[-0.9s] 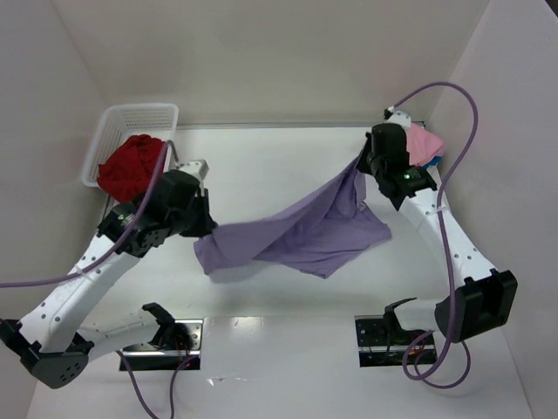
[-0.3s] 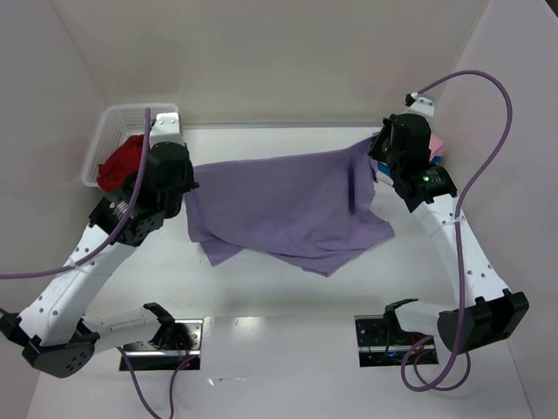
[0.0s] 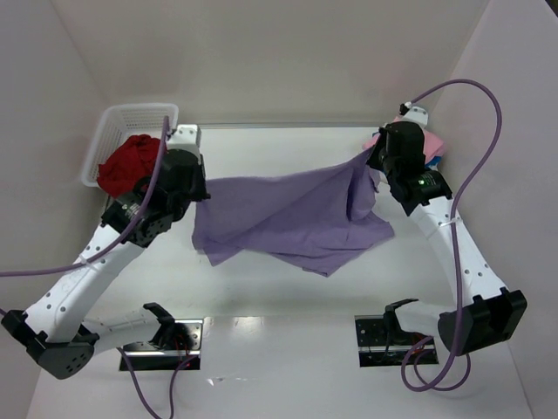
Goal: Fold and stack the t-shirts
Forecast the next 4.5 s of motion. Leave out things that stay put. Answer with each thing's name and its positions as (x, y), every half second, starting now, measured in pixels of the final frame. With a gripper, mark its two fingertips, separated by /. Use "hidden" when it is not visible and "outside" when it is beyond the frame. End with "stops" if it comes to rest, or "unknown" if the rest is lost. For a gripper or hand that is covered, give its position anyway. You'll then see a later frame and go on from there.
purple t-shirt: (296, 216) (309, 225) stops
robot's left gripper: (202, 178)/(202, 178) (215, 231)/(242, 236) (225, 249)/(250, 253) (247, 268)/(268, 276) (255, 267)/(276, 277) (258, 274)/(277, 284) (263, 276)/(270, 279) (256, 276)/(271, 284) (258, 278)/(271, 286) (260, 280)/(270, 287)
robot's right gripper: (374, 149)/(374, 149) (372, 154)/(372, 154) (372, 155)/(372, 155) (371, 159)/(371, 159) stops

